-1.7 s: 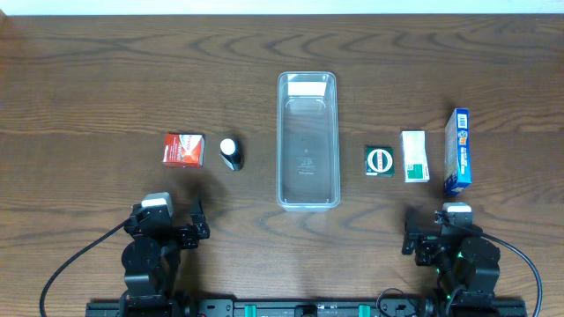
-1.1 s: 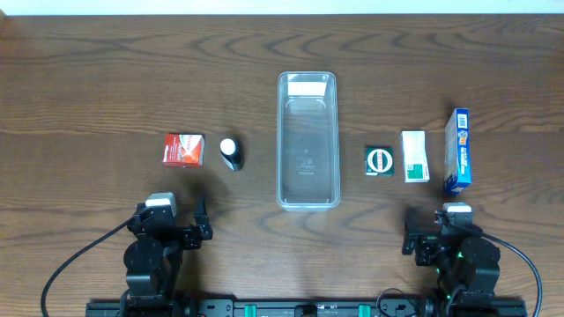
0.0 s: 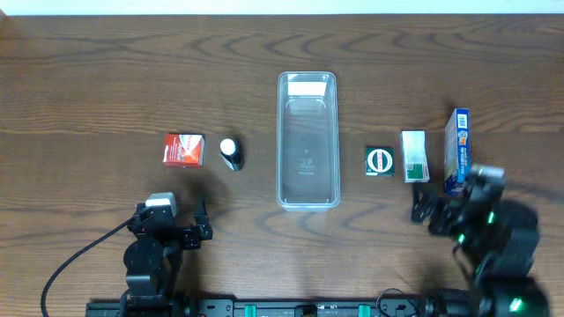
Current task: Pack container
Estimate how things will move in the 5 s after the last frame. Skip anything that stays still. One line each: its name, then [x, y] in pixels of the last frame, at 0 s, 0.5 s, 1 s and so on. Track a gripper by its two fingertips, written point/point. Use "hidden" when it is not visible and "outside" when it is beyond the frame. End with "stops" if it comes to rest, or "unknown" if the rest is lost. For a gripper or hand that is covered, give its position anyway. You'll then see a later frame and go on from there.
blue and white box: [457, 151] [457, 151] [457, 151] [446, 127] [431, 97] [323, 98] [301, 118] [296, 119] [290, 121] stops
robot's right gripper: [418, 179]/[464, 187] [444, 114]/[489, 121] [446, 137]/[474, 145] [457, 142]/[460, 144] [436, 93]/[436, 93] [329, 93]/[331, 94] [307, 109]/[308, 109] [296, 102]/[311, 108] [303, 91]/[310, 93] [284, 108]/[284, 108] [289, 112]/[289, 112]

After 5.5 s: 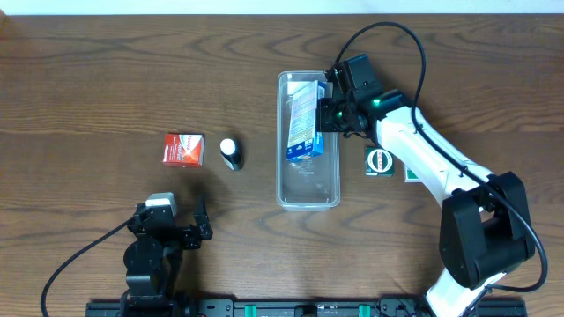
blue and white box: [306, 121] [308, 129] [308, 129] [308, 129] [308, 129] [308, 129] [308, 129] [308, 129] [308, 129] [313, 129] [318, 129]
white and green box: [415, 157] [415, 157] [415, 157] [415, 157] [415, 157] [414, 157] [414, 157] [412, 153] [374, 96] [355, 106] [336, 117]
clear plastic container: [308, 141] [308, 141] [308, 141] [308, 141] [308, 141] [308, 141] [308, 141] [308, 141] [308, 141] [315, 141] [322, 141]
robot's right gripper: [321, 118]/[321, 118] [328, 104]/[329, 104] [360, 113]/[396, 120] [376, 136]/[416, 144] [397, 144]/[432, 149] [400, 157]/[427, 161] [401, 159]/[425, 162] [407, 156]/[422, 159] [358, 101]/[371, 101] [302, 121]/[317, 121] [311, 114]/[335, 114]

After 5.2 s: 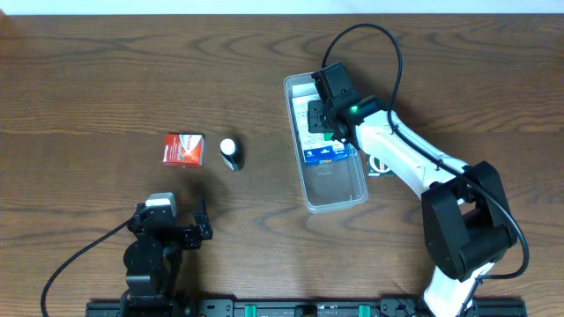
dark green box with white ring: [381, 162] [381, 162] [381, 162] [381, 162] hidden [381, 162] [381, 162] [381, 162] [381, 162] [382, 152] [346, 113]
clear plastic container: [325, 141] [325, 141] [330, 140] [330, 140] [319, 143] [311, 145] stops
robot's right gripper: [313, 115]/[329, 115] [311, 131]/[316, 131] [310, 129]/[325, 126] [313, 127]/[315, 126] [288, 147]/[288, 147] [299, 129]/[317, 126] [370, 129]/[412, 134] [366, 162]/[399, 166] [371, 161]/[393, 163] [374, 147]/[396, 150] [328, 113]/[350, 113]

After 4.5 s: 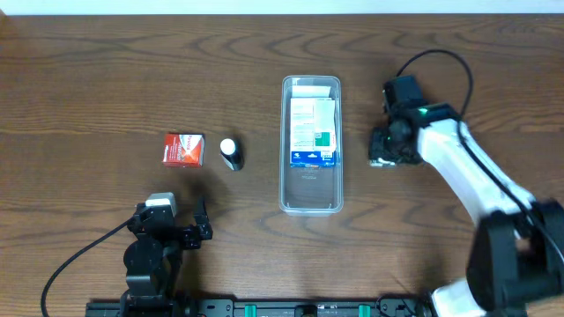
dark green box with white ring: [382, 152] [346, 113] [305, 112] [301, 117] stops
robot's left gripper: [157, 200]/[201, 197] [157, 200]/[201, 197] [157, 200]/[201, 197] [157, 200]/[201, 197] [157, 200]/[201, 197] [156, 198]/[201, 195] [139, 177]/[187, 170] [144, 150]/[186, 142] [160, 147]/[199, 146] [164, 151]/[202, 152] [168, 153]/[197, 154]
robot's right gripper: [374, 147]/[396, 150] [328, 113]/[350, 113] [291, 112]/[314, 113] [298, 104]/[326, 107] [409, 98]/[448, 118] [420, 113]/[460, 136] stops

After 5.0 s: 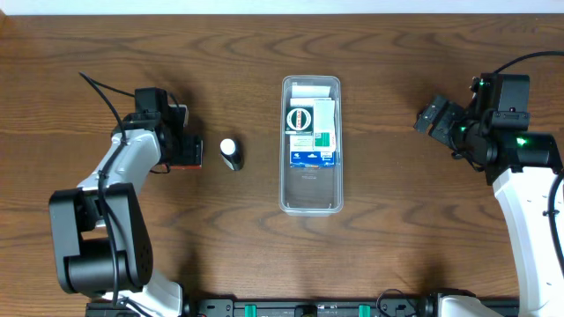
red and white box: [183, 152] [235, 141] [286, 130] [316, 125] [315, 131] [314, 132] hidden hidden hidden [315, 120] [315, 120]
robot's left gripper: [168, 153]/[197, 154] [176, 104]/[210, 106] [287, 112]/[316, 119] [298, 116]/[329, 122] [291, 107]/[332, 115] [297, 136]/[311, 139] [311, 152]/[314, 152] [317, 137]/[320, 138] [296, 132]/[323, 140] [229, 118]/[271, 123] [226, 114]/[273, 118]

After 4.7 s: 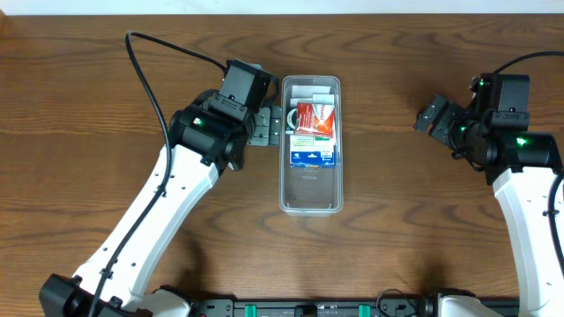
robot's left gripper: [224, 115]/[270, 120] [245, 108]/[291, 114] [233, 130]/[277, 137] [205, 142]/[242, 139] [211, 143]/[239, 140] [220, 148]/[240, 146] [217, 145]/[237, 143] [215, 146]/[237, 143] [218, 150]/[236, 148] [222, 156]/[232, 155] [267, 142]/[279, 145]

